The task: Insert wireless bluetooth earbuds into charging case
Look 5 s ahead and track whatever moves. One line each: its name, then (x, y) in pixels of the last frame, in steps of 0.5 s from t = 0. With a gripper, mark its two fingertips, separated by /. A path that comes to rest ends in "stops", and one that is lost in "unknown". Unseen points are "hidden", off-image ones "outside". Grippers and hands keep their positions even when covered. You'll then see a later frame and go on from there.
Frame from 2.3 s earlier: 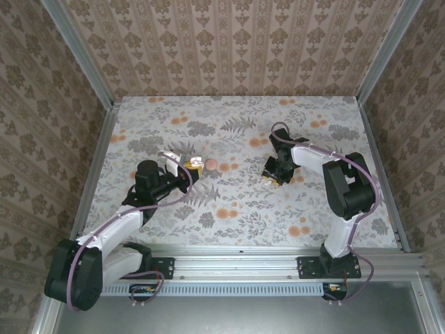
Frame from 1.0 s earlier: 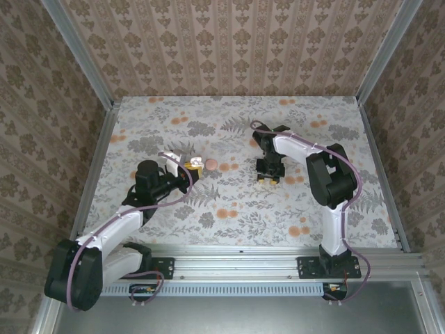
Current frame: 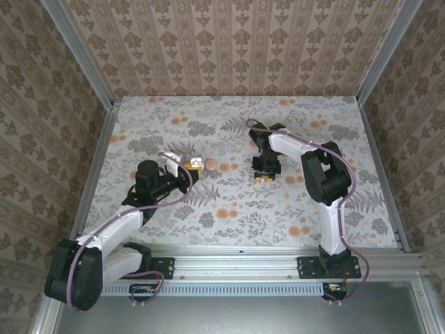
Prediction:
white charging case: (197, 162) (197, 163) (198, 164) (200, 167) (203, 169) (207, 170) (211, 169) (211, 168) stops
white earbud: (262, 181) (262, 180) hidden hidden hidden hidden (223, 167) (217, 166) (214, 165) stops
robot's left gripper: (198, 165)/(201, 167) (198, 166)/(201, 168) (199, 167)/(202, 169) (201, 171)/(204, 172) (204, 172)/(206, 173) (209, 173)/(211, 175) (213, 172)/(215, 175) (214, 171)/(216, 174) stops
robot's right gripper: (259, 179)/(265, 179) (260, 179)/(263, 179) (262, 179)/(265, 180) (259, 181)/(262, 182) (245, 176)/(249, 176) (231, 166)/(234, 165) (222, 163)/(225, 161) (215, 161)/(217, 159) stops

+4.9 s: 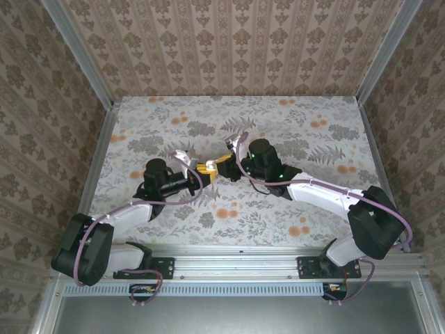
robot's right gripper: (214, 162)/(217, 160) (213, 163)/(216, 160) (212, 164)/(217, 159) (214, 162)/(219, 156) (215, 160)/(221, 155) (218, 157)/(224, 154) (213, 158)/(219, 156) (213, 157)/(219, 155) (213, 158)/(218, 156) (214, 156)/(220, 155) (213, 158)/(218, 158)

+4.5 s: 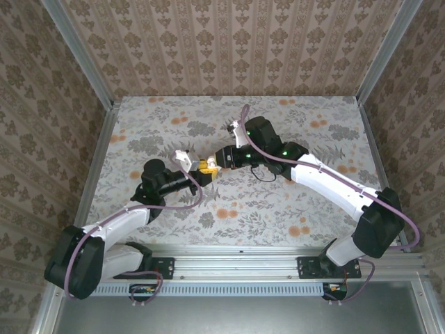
white charging case: (213, 162) (214, 163) (215, 165) (216, 166) (217, 166) (218, 166) (218, 165) (219, 165) (216, 170) (214, 173) (214, 173)
white earbud: (213, 164) (215, 165) (216, 166) (217, 167) (218, 167) (218, 167) (219, 166) (220, 166) (218, 171) (216, 174) (216, 175)
robot's left gripper: (216, 165)/(218, 168) (216, 166)/(218, 170) (216, 167)/(218, 170) (219, 170)/(221, 173) (219, 171)/(221, 174) (220, 169)/(222, 172) (220, 168)/(222, 171) (220, 167)/(222, 171) (217, 173)/(219, 176) (215, 175)/(217, 178) (214, 175)/(217, 178)
robot's right gripper: (214, 156)/(220, 155) (213, 158)/(218, 158) (217, 162)/(222, 161) (219, 163)/(224, 163) (221, 163)/(224, 163) (221, 165)/(226, 164) (222, 163)/(225, 163) (227, 162)/(229, 162) (244, 178)/(247, 178) (265, 201)/(269, 201) (267, 203)/(271, 203)

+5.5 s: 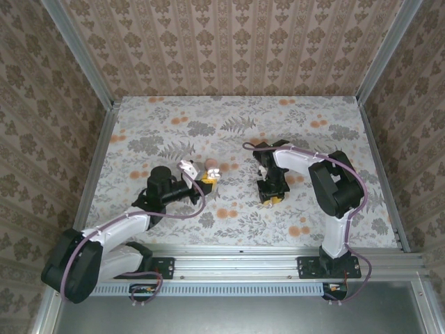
white earbud: (270, 204) (268, 204) (268, 204) (268, 204) (265, 201) (249, 188) (234, 175) (223, 169) (220, 169) stops
robot's right gripper: (266, 203)/(272, 202) (264, 198)/(270, 196) (263, 202)/(269, 200) (264, 203)/(270, 200) (265, 200)/(269, 199) (249, 178)/(253, 177) (233, 161)/(237, 161) (223, 164)/(226, 163) (219, 168)/(222, 167) stops

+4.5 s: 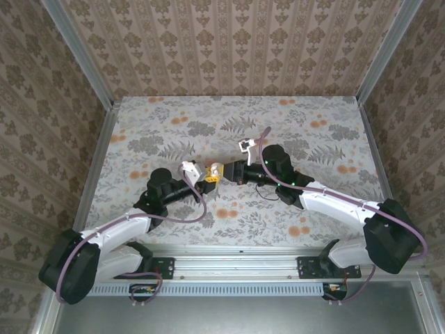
white charging case: (217, 169) (216, 169) (215, 170) (214, 169) (215, 169) (215, 169) (215, 168) (217, 171) (223, 173) (225, 175) (226, 176)
white earbud: (218, 171) (217, 171) (216, 172) (216, 171) (217, 171) (217, 171) (216, 170) (220, 174) (226, 176) (227, 178) (228, 179)
white earbud: (218, 168) (217, 168) (215, 168) (214, 167) (215, 168) (215, 167) (214, 167) (218, 170) (224, 172) (225, 174) (226, 175)
robot's left gripper: (218, 172)/(220, 175) (217, 171)/(220, 175) (216, 172)/(218, 176) (215, 170)/(217, 174) (216, 172)/(219, 175) (216, 171)/(218, 175) (216, 171)/(218, 175) (218, 173)/(220, 177) (225, 176)/(226, 180) stops
robot's right gripper: (219, 166)/(221, 166) (216, 168)/(219, 167) (215, 169)/(219, 168) (221, 169)/(227, 168) (226, 164)/(235, 162) (220, 169)/(228, 169) (218, 166)/(226, 165) (236, 166)/(244, 159) (242, 185)/(251, 163) (232, 188)/(234, 167) (229, 188)/(229, 170)

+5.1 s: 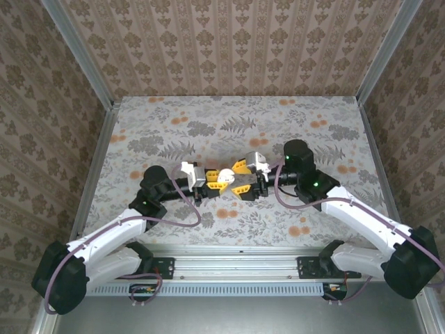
white charging case: (226, 177) (226, 178) (226, 179) (226, 180) (228, 181) (228, 176) (225, 167) (223, 166) (226, 165) (229, 164) (232, 164)
robot's left gripper: (227, 177)/(228, 182) (227, 177)/(228, 182) (227, 178)/(228, 182) (228, 178)/(229, 183) (224, 169)/(229, 185) (200, 160)/(215, 175) (172, 158)/(192, 162) (157, 163)/(176, 161) (155, 164)/(175, 161) (154, 164)/(174, 161) (147, 162)/(168, 158)
robot's right gripper: (231, 188)/(231, 170) (235, 188)/(236, 172) (230, 185)/(230, 171) (229, 179)/(229, 175) (233, 179)/(233, 175) (232, 175)/(232, 173) (225, 160)/(226, 159) (225, 160)/(226, 160) (229, 159)/(232, 159) (231, 160)/(237, 160) (235, 157)/(245, 155)

